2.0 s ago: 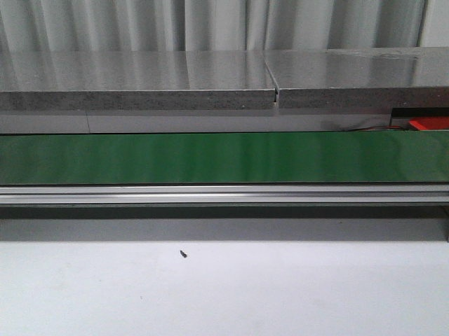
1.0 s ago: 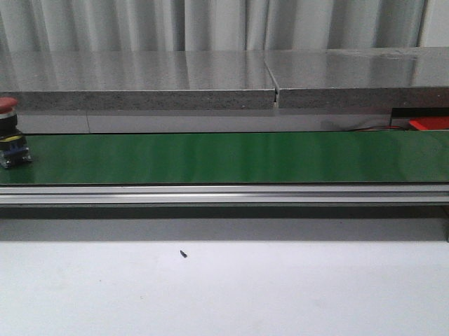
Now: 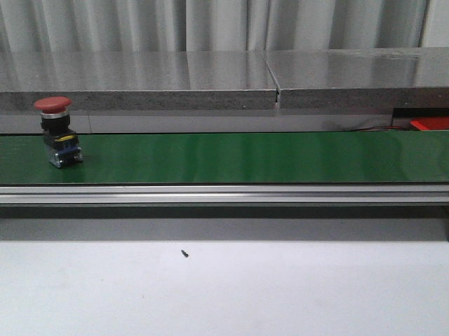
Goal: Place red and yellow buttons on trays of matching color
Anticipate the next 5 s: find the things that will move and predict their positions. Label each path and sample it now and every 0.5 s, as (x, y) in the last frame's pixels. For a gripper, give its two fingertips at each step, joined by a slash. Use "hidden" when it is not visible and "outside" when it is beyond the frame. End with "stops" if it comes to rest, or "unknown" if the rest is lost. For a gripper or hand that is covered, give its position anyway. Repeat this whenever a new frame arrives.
red push button: (58, 132) (82, 132) (105, 132) (128, 132) (152, 131) (176, 131) (198, 131) (220, 131) (244, 131) (269, 130) (293, 130)
yellow push button: hidden hidden hidden hidden hidden hidden (3, 126) (15, 124) (36, 124) (58, 124) (80, 123)
robot's right gripper: outside outside outside outside outside outside outside outside outside (420, 27)/outside (353, 73)/(385, 73)

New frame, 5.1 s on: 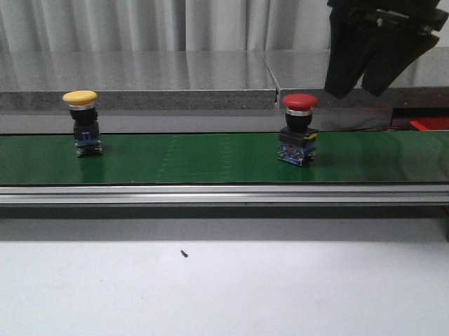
red push button: (298, 129) (342, 110) (387, 90) (413, 78) hidden hidden hidden hidden hidden hidden hidden
yellow push button: (84, 123) (104, 123) (124, 123) (145, 123) (166, 123) (188, 123) (209, 122) (229, 122) (252, 122) (273, 121) (296, 121)
robot's right gripper: (346, 86)/(377, 85) (321, 122)/(347, 119) (326, 116)/(344, 114) outside outside outside outside outside outside outside outside

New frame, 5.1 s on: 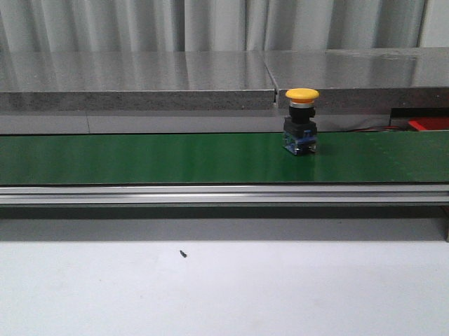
yellow push button: (301, 121) (325, 121) (349, 120) (368, 120) (381, 97) hidden hidden hidden hidden hidden hidden
robot's right gripper: outside (403, 44)/(435, 49) (370, 89)/(406, 95) (356, 116)/(381, 119) (374, 94)/(396, 96) outside outside outside outside outside outside

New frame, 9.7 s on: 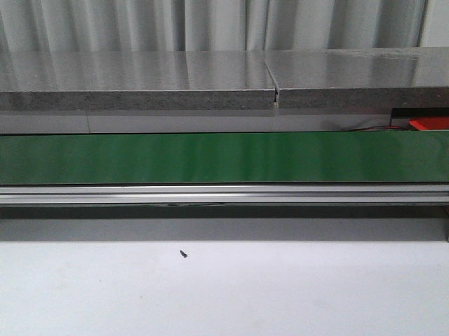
red push button: hidden hidden hidden hidden hidden hidden hidden hidden (7, 136) (21, 132) (43, 132)

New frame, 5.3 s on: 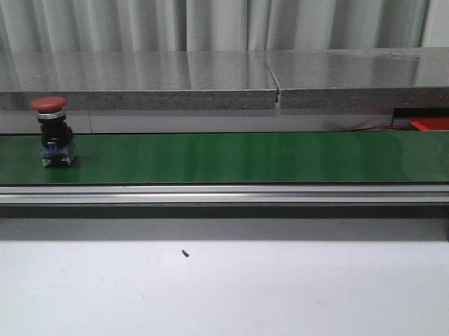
red push button: (55, 132) (76, 132) (99, 131) (119, 131) (140, 131) (160, 131) (178, 131) (200, 131) (223, 131) (244, 130) (269, 129)
yellow push button: hidden hidden hidden hidden hidden hidden hidden (5, 138) (19, 134) (39, 134) (64, 134)
robot's right gripper: outside outside outside outside outside outside outside outside outside (323, 28)/(359, 29) (266, 80)/(304, 85)

